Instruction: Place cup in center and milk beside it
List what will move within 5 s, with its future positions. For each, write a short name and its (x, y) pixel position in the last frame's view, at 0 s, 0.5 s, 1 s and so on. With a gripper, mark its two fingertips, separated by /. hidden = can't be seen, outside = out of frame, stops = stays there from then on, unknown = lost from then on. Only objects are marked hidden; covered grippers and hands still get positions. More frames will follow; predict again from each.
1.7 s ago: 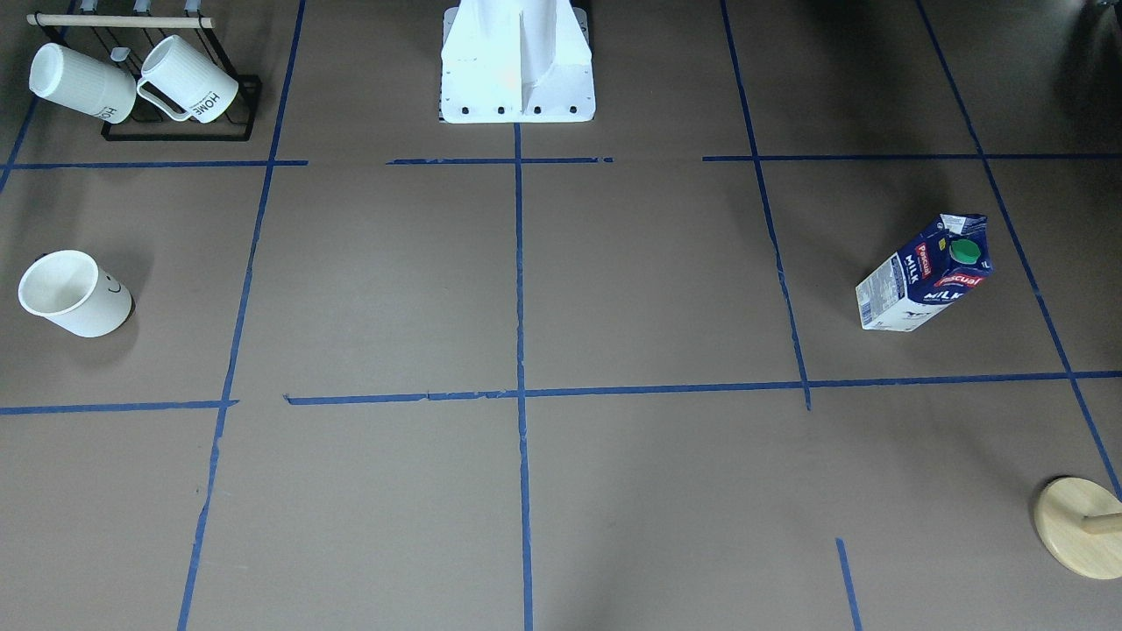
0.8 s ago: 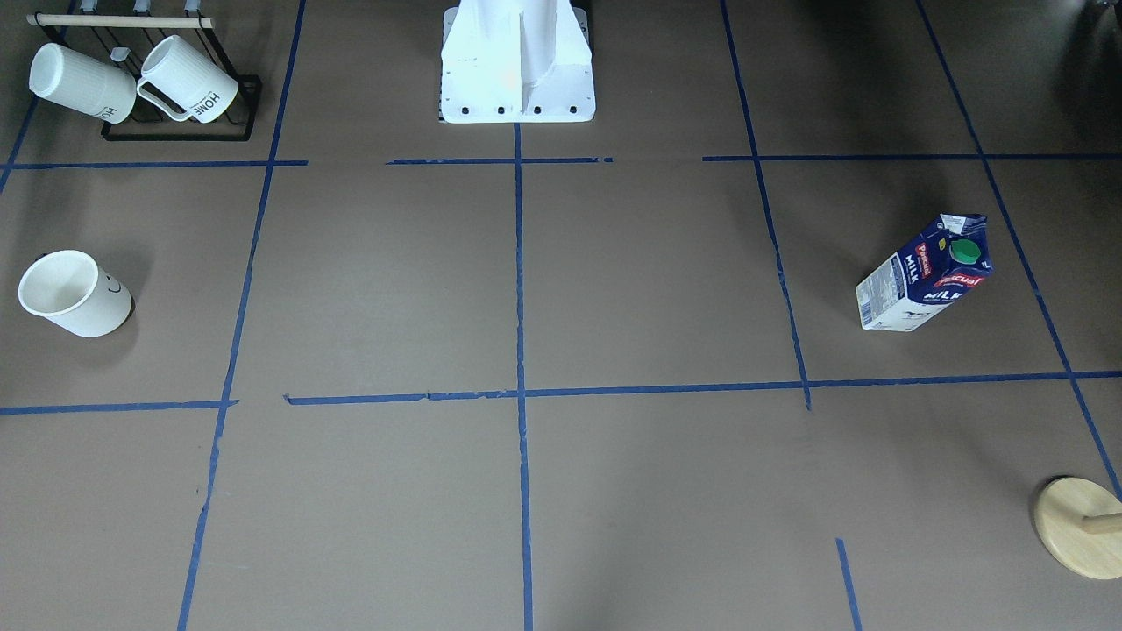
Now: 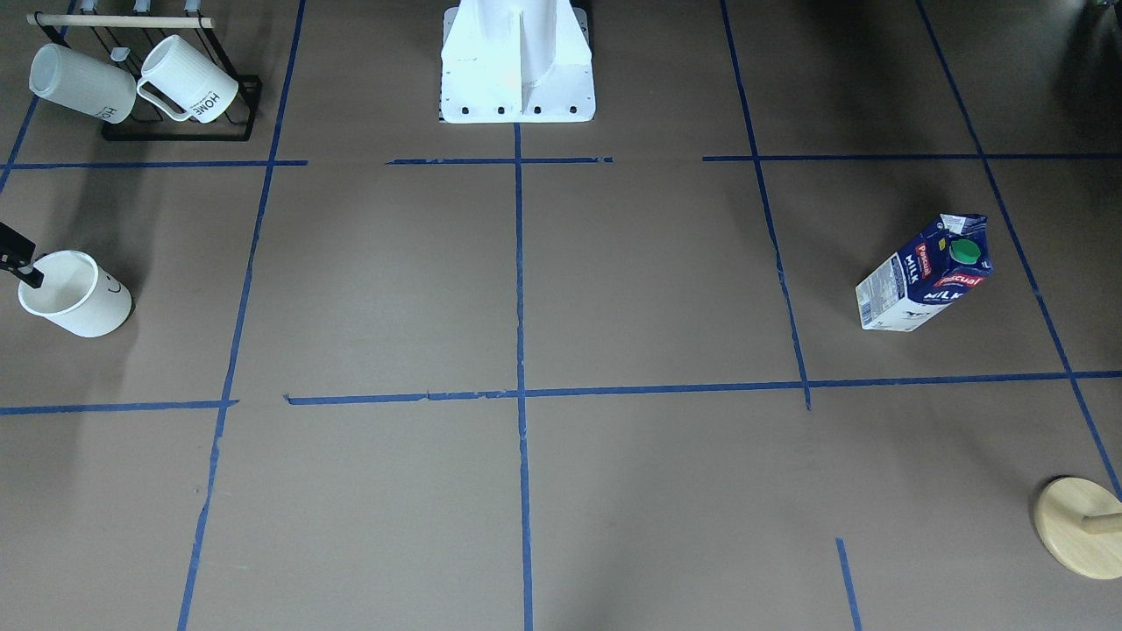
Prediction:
white cup: (75, 294) (81, 296) (87, 297) (102, 302) (162, 321) (295, 322) (429, 324) (467, 327) (485, 331) (491, 336) (488, 341)
robot's right gripper: (39, 281)/outside (64, 287)/outside (70, 297)/(30, 304) (74, 310)/(71, 311) (135, 332)/(131, 333) (308, 319)/(304, 319) (416, 320)/(412, 320) (437, 329)/(434, 329) (461, 326)/(458, 325) (478, 340)/(448, 334) (477, 329)/(411, 316)

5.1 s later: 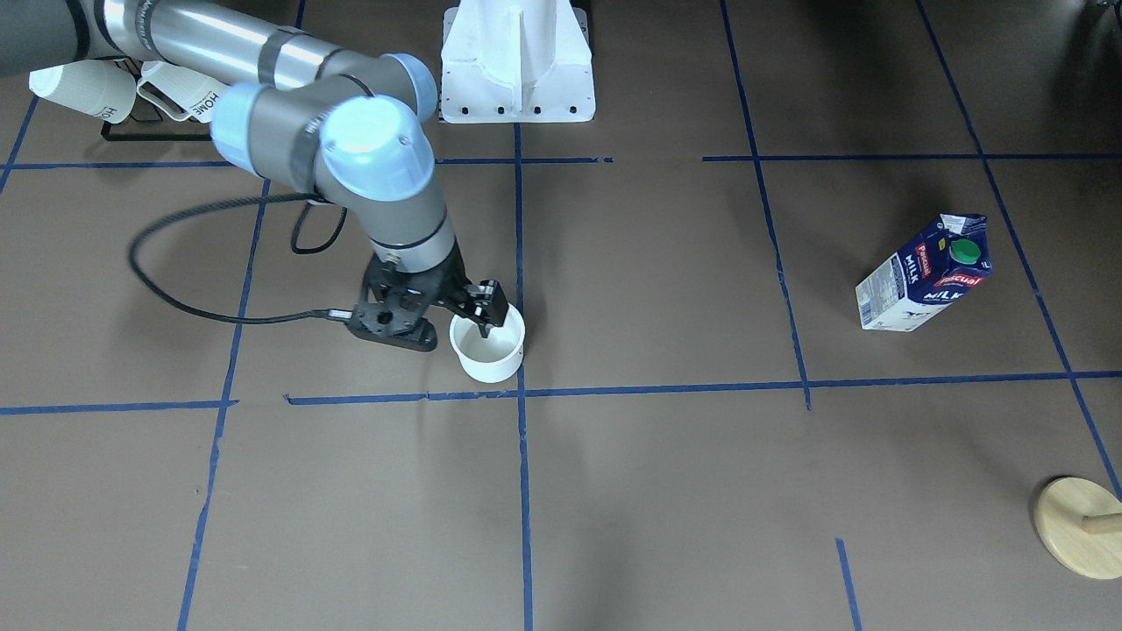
blue and white milk carton: (924, 275) (924, 275) (924, 275) (924, 275) (924, 275) (924, 275) (924, 275) (920, 279) (842, 286) (733, 295) (662, 301)
robot's left gripper: outside outside outside/(1120, 231) outside/(1108, 226) (1087, 241)/(1019, 226) (1019, 249)/(951, 239) (989, 254)/(923, 246) (974, 261)/(913, 254) (931, 275)/(900, 271) (773, 274)/(740, 272) (601, 279)/(569, 279)
robot's right gripper: (470, 328)/(402, 315) (269, 333)/(187, 330) outside outside outside stops

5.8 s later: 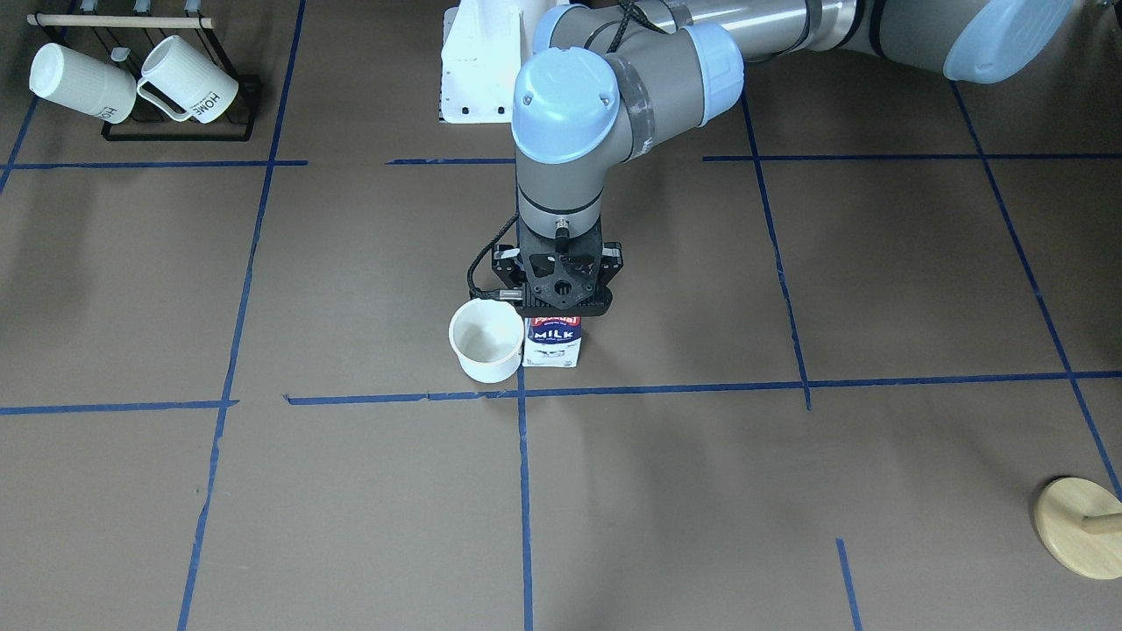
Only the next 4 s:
robot's left gripper: (572, 301)/(537, 302) (603, 298)/(529, 298) (713, 272)/(631, 264) (962, 287)/(877, 270) outside/(1082, 221) outside outside/(1119, 161) stops

